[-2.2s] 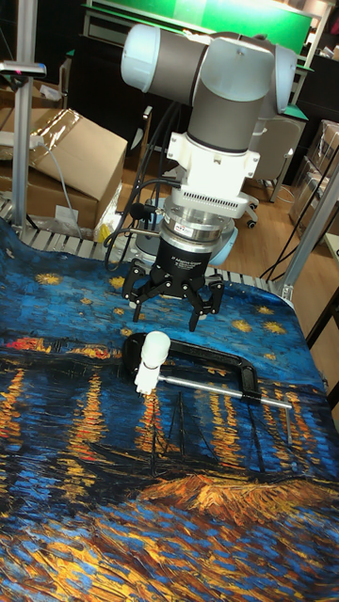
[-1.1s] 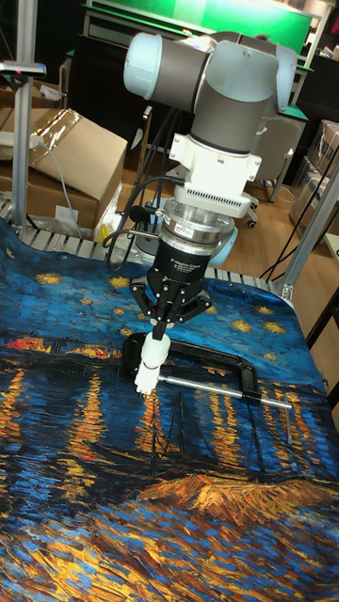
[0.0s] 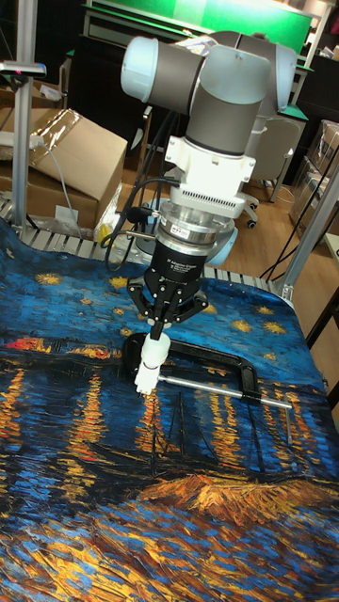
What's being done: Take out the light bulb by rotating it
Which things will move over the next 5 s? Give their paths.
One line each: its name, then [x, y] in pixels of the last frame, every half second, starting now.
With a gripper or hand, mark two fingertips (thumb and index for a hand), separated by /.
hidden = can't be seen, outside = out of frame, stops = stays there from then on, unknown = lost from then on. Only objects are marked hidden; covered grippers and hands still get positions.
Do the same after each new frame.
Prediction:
black two-finger gripper: [153, 339]/[157, 340] [154, 340]/[159, 341] [155, 340]/[160, 341] [156, 341]/[161, 342] [159, 336]/[164, 337] [166, 322]/[170, 323] [170, 313]/[178, 313] [172, 311]/[188, 312] [171, 311]/[194, 310] [169, 310]/[200, 309] [165, 310]/[196, 309]
human hand on the left: outside outside [289, 385]/[272, 378] [278, 392]/[257, 383] [271, 397]/[247, 386] stops

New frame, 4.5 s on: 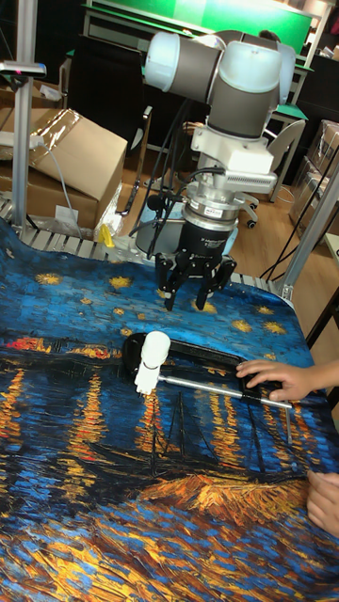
black two-finger gripper: [169, 310]/[200, 309] [165, 310]/[196, 309] [156, 314]/[187, 313] [148, 320]/[181, 319] [147, 327]/[180, 325] [146, 336]/[178, 334] [145, 345]/[176, 342] [143, 345]/[174, 342] [141, 345]/[173, 342] [141, 344]/[172, 341] [142, 347]/[173, 343]
human hand on the left: [271, 397]/[247, 385] [271, 397]/[247, 385] [271, 397]/[247, 385] [271, 397]/[247, 385] [271, 397]/[247, 385] [270, 397]/[247, 385] [270, 397]/[247, 385] [273, 400]/[247, 385] [276, 404]/[247, 385] stops

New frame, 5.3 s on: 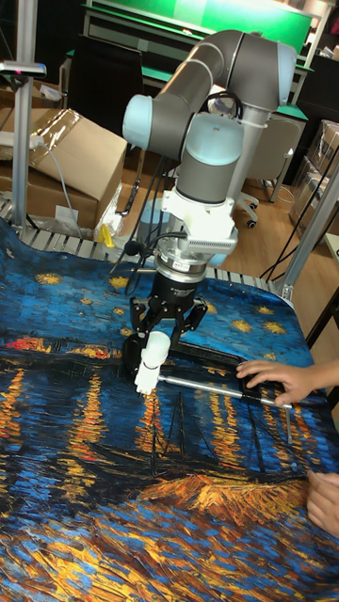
black two-finger gripper: [143, 348]/[174, 345] [143, 349]/[172, 347] [144, 350]/[171, 347] [144, 349]/[171, 347] [144, 349]/[171, 347] [144, 350]/[172, 348] [145, 351]/[172, 348] [146, 353]/[171, 347] [147, 354]/[171, 347] [148, 355]/[170, 346] [149, 356]/[169, 345]

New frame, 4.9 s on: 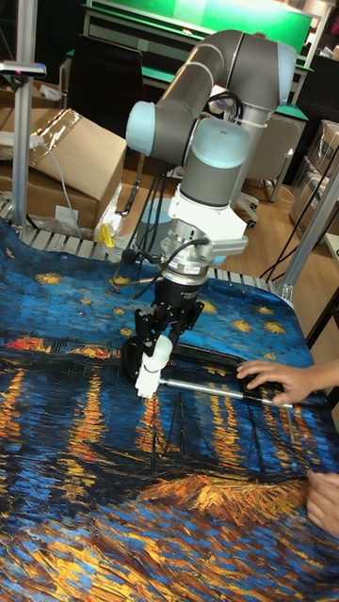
black two-finger gripper: [149, 355]/[169, 345] [150, 357]/[168, 345] [151, 358]/[167, 344] [152, 358]/[166, 344] [152, 358]/[165, 344] [153, 359]/[164, 343] [148, 360]/[165, 343] [144, 360]/[166, 343] [142, 357]/[170, 345] [140, 354]/[173, 348] [140, 352]/[175, 349]

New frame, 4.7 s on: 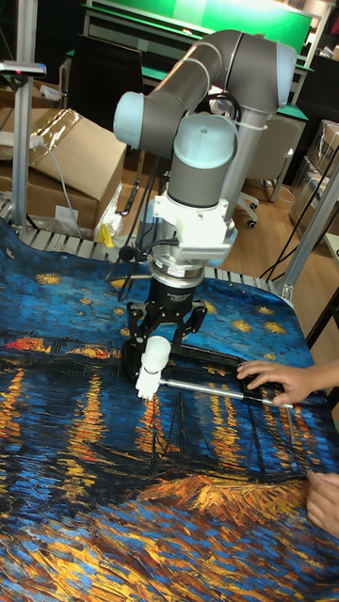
black two-finger gripper: [140, 352]/[175, 349] [140, 351]/[175, 349] [140, 350]/[174, 350] [142, 352]/[173, 350] [144, 353]/[173, 351] [145, 355]/[172, 350] [147, 357]/[171, 349] [147, 359]/[168, 347] [148, 360]/[166, 347] [150, 362]/[164, 347] [151, 364]/[162, 348]

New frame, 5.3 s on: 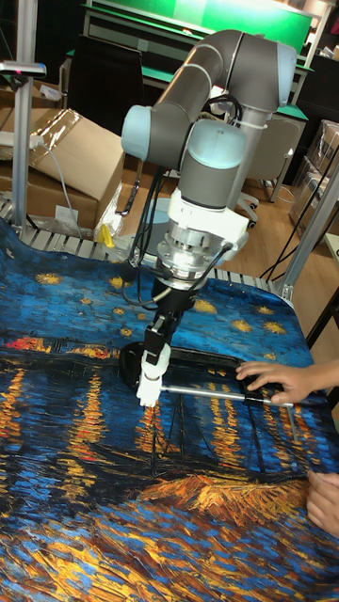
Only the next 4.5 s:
black two-finger gripper: [151, 364]/[162, 348] [148, 364]/[162, 347] [144, 364]/[163, 347] [143, 364]/[165, 347] [141, 362]/[169, 348] [140, 359]/[173, 349] [140, 359]/[175, 350] [140, 360]/[174, 352] stops

